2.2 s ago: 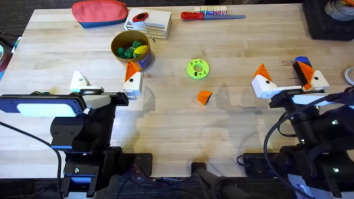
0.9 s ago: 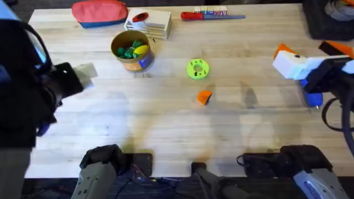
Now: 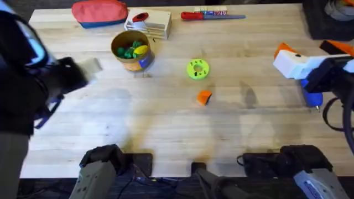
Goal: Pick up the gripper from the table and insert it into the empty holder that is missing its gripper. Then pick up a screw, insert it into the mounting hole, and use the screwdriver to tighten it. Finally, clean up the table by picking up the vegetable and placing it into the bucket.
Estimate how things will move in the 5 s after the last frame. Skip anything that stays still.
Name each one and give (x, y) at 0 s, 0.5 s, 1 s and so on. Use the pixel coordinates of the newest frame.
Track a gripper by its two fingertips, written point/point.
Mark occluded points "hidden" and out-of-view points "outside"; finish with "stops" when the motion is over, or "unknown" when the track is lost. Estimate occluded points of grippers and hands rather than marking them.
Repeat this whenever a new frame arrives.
robot's left gripper: (54, 79)/(87, 67) (151, 50)/(185, 64) (169, 49)/(202, 69) (183, 56)/(211, 82) (176, 75)/(200, 101) (184, 89)/(204, 115) stops
robot's right gripper: (284, 46)/(322, 44) (283, 46)/(322, 44) (283, 47)/(321, 44) (283, 47)/(321, 44) (283, 47)/(321, 44) (283, 47)/(321, 44) (283, 47)/(321, 44) (283, 47)/(321, 44) (247, 62)/(273, 57) (212, 90)/(231, 80) (204, 101)/(218, 87)

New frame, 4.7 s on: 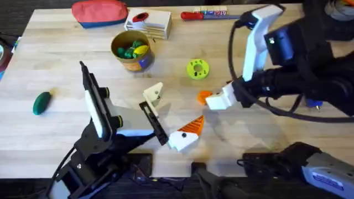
orange gripper finger: (205, 97) (205, 97) (215, 83) (225, 70) (210, 74) (180, 88) (174, 88) (174, 88) (171, 90) (169, 91) (167, 92)
robot's right gripper: (208, 98)/(228, 85) (204, 100)/(213, 91) (208, 95)/(209, 94) (217, 80)/(217, 80) (220, 65)/(220, 65) (192, 86)/(192, 86) (185, 88)/(185, 88) (185, 88)/(185, 88) (185, 87)/(185, 87) (180, 90)/(180, 90) (175, 93)/(175, 93)

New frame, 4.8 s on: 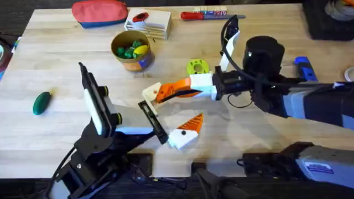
robot's left gripper: (183, 89)/(203, 113) (183, 89)/(203, 113) (178, 86)/(200, 107) (177, 85)/(199, 106) (180, 87)/(201, 110) (183, 89)/(204, 114) stops
robot's right gripper: (177, 92)/(177, 92) (170, 93)/(170, 93) (163, 89)/(163, 89) (162, 89)/(162, 89) (164, 92)/(166, 94) (163, 92)/(168, 98) (191, 38)/(193, 49) (198, 52)/(213, 54) (192, 70)/(203, 61) (192, 75)/(198, 70) (193, 75)/(197, 72)

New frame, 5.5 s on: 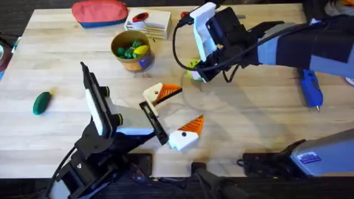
robot's right gripper: (195, 73)/(195, 73) (198, 58)/(198, 58) (182, 55)/(182, 55) (159, 76)/(159, 76) (155, 85)/(155, 85) (159, 88)/(159, 88) (156, 86)/(156, 86) (157, 85)/(157, 85) (157, 88)/(157, 88) (157, 89)/(158, 88) (149, 95)/(171, 72)

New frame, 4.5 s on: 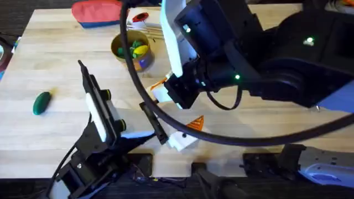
orange gripper finger: hidden hidden hidden (171, 95) (175, 100) (178, 105) stops
small black screw: hidden hidden hidden (159, 95) (162, 100) (165, 105) stops
blue electric screwdriver: (309, 83) hidden hidden hidden hidden (309, 83) (309, 83) (309, 83) (309, 83) (306, 82) (295, 75)
robot's left gripper: (184, 89)/(204, 116) (184, 89)/(204, 116) (184, 89)/(204, 116) (187, 93)/(200, 111) (194, 102)/(194, 102) stops
robot's right gripper: (157, 89)/(158, 88) (149, 95)/(171, 72) (198, 100)/(220, 71) (225, 121)/(242, 84) (225, 122)/(243, 85) (228, 92)/(254, 73) (275, 62)/(306, 61) (314, 68)/(351, 63) (291, 74)/(315, 72) (296, 74)/(304, 73) (303, 72)/(303, 72)

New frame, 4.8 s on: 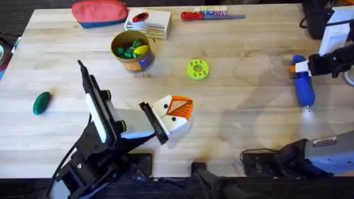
blue electric screwdriver: (303, 82) (283, 65) (264, 48) (245, 31) (199, 41) (175, 50) (170, 52) stops
robot's right gripper: (302, 73)/(302, 73) (325, 53)/(325, 53) outside (254, 2)/(254, 2) (194, 16)/(194, 16) (167, 37)/(167, 37) (162, 39)/(162, 39) stops

